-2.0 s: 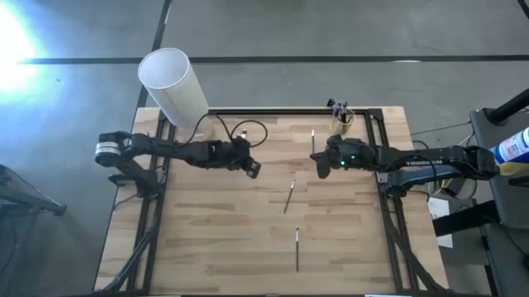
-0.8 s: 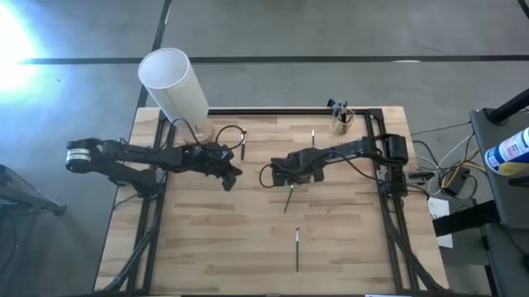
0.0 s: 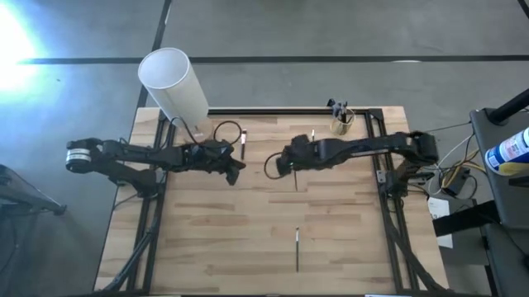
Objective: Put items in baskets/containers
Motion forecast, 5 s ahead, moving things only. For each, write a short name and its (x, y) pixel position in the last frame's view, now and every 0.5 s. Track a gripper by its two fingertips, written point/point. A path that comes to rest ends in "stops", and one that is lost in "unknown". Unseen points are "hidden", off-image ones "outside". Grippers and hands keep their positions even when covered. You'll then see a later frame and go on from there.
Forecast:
thin brown paintbrush: (295, 174) (286, 136) (273, 124) stops
thin dark paintbrush: (313, 144) (313, 144) (313, 144) (313, 144) (313, 144) (313, 144) (313, 144) (309, 147) (297, 155) hidden (344, 107)
robot's left gripper: (246, 165)/(246, 165) (249, 160)/(249, 160) (246, 162)/(246, 162) (243, 163)/(243, 163) (243, 163)/(243, 163) (243, 163)/(243, 163) (243, 163)/(243, 163) (243, 164)/(243, 164) (249, 156)/(249, 156) stops
robot's right gripper: (294, 159)/(294, 159) (314, 121)/(314, 121) (295, 126)/(297, 126) (295, 127)/(302, 125) (311, 131)/(315, 130) (309, 129)/(314, 128) (309, 136)/(313, 136) (305, 146)/(306, 146) (288, 147)/(288, 147) (301, 116)/(301, 116) (346, 93)/(346, 93)

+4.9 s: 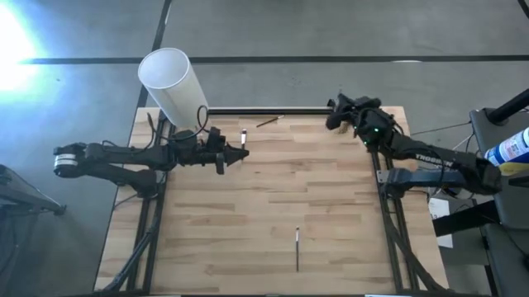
thin dark paintbrush: (341, 107) (352, 104) (345, 109) (344, 113) stops
robot's left gripper: (249, 152)/(249, 153) (249, 151)/(249, 151) (249, 147)/(250, 148) (269, 138)/(270, 139) (279, 129)/(279, 129) (275, 127)/(275, 127) (270, 122)/(272, 125) (269, 125)/(272, 128) (265, 118)/(268, 120) (263, 121)/(266, 123) (259, 130)/(260, 132)
robot's right gripper: (339, 96)/(339, 96) (353, 97)/(353, 97) (344, 101)/(346, 100) (344, 105)/(348, 103) (342, 110)/(342, 110) (336, 117)/(336, 117) stops

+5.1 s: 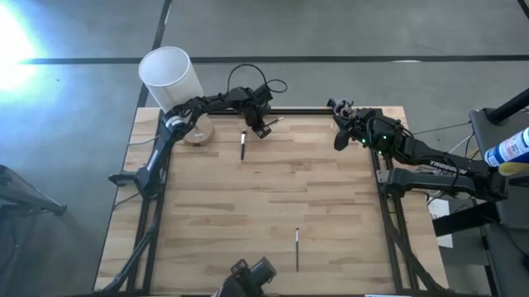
thin brown paintbrush: (270, 124) (271, 127) (274, 139) (289, 146) (302, 151) (311, 154) (314, 155) (309, 152) (303, 148) (329, 121) (350, 103)
robot's left gripper: (257, 132)/(258, 133) (257, 138)/(257, 138) (259, 143)/(259, 143) (271, 152)/(273, 153) (270, 160)/(271, 161) (242, 162)/(242, 162) (231, 163)/(231, 163) (234, 162)/(234, 162) (238, 158)/(238, 158) (240, 151)/(240, 151) (240, 148)/(240, 149)
robot's right gripper: (334, 117)/(334, 117) (334, 117)/(334, 117) (331, 122)/(331, 122) (327, 131)/(327, 131) (321, 146)/(321, 146) (315, 151)/(320, 151) (315, 149)/(319, 149) (304, 153)/(305, 153) (299, 139)/(299, 139) (338, 99)/(338, 99) (352, 91)/(352, 91)

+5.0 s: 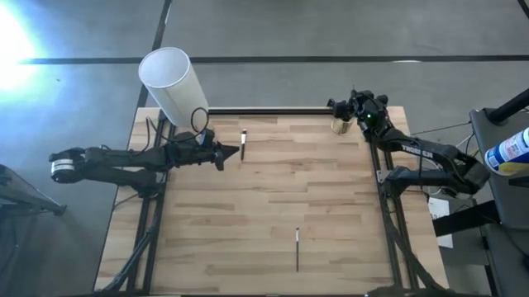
wide brush with silver ferrule: (243, 145) (243, 145) (243, 145) (243, 145) (243, 145) (244, 145) (250, 147) (269, 140) (293, 132) stops
robot's left gripper: (240, 148)/(240, 149) (239, 146)/(239, 146) (236, 149)/(236, 149) (239, 150)/(242, 151) (238, 153)/(245, 154) (238, 158)/(241, 158) (243, 157)/(244, 157) (271, 151)/(272, 152) (284, 148)/(285, 149) stops
robot's right gripper: (352, 91)/(352, 91) (344, 101)/(346, 101) (341, 107)/(344, 106) (337, 113)/(337, 113) (332, 117)/(332, 117) (330, 119)/(330, 119) (330, 120)/(330, 120) (313, 131)/(313, 131) (309, 132)/(308, 128) (307, 129)/(305, 123) (295, 123)/(294, 120)

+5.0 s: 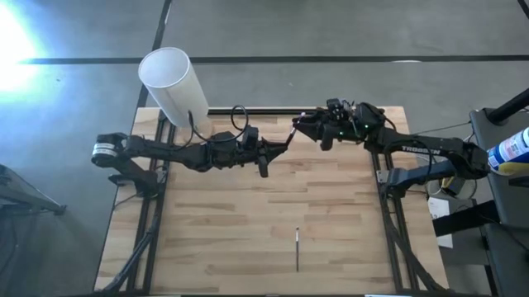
wide brush with silver ferrule: (295, 130) (307, 124) (319, 118) (332, 113) (344, 111) stops
robot's left gripper: (287, 146)/(287, 147) (286, 146)/(288, 149) (285, 147)/(287, 151) (284, 148)/(287, 153) (284, 150)/(286, 155) (283, 150)/(286, 155) (282, 148)/(285, 153) (276, 152)/(276, 152) (254, 155)/(254, 155) (243, 162)/(243, 162) (241, 167)/(241, 167)
robot's right gripper: (295, 123)/(294, 120) (295, 122)/(295, 121) (303, 118)/(303, 117) (335, 101)/(337, 100) (347, 96)/(349, 95) (344, 105)/(352, 103) (348, 107)/(352, 106) (330, 131)/(330, 131) (317, 167)/(318, 167) (304, 206)/(305, 206) (294, 229)/(301, 229)

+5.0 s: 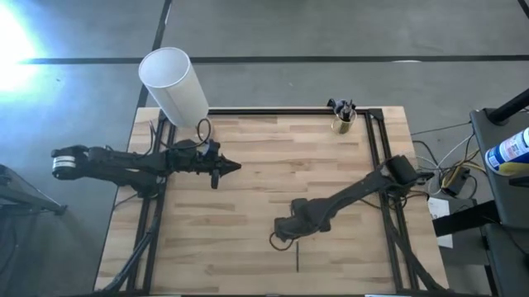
slim black paintbrush: (298, 249) (298, 249) (296, 248) (295, 247) (293, 241) (295, 243) (299, 244) (299, 244) (297, 244) (302, 223) (315, 169)
robot's right gripper: (294, 229)/(301, 229) (296, 230)/(299, 230) (295, 228)/(296, 228) (291, 227)/(292, 227) (289, 222)/(290, 222) (290, 224)/(291, 224) (293, 225)/(299, 225) (295, 225)/(299, 225) (294, 224)/(295, 224) (289, 215)/(289, 215) (296, 157)/(296, 157)

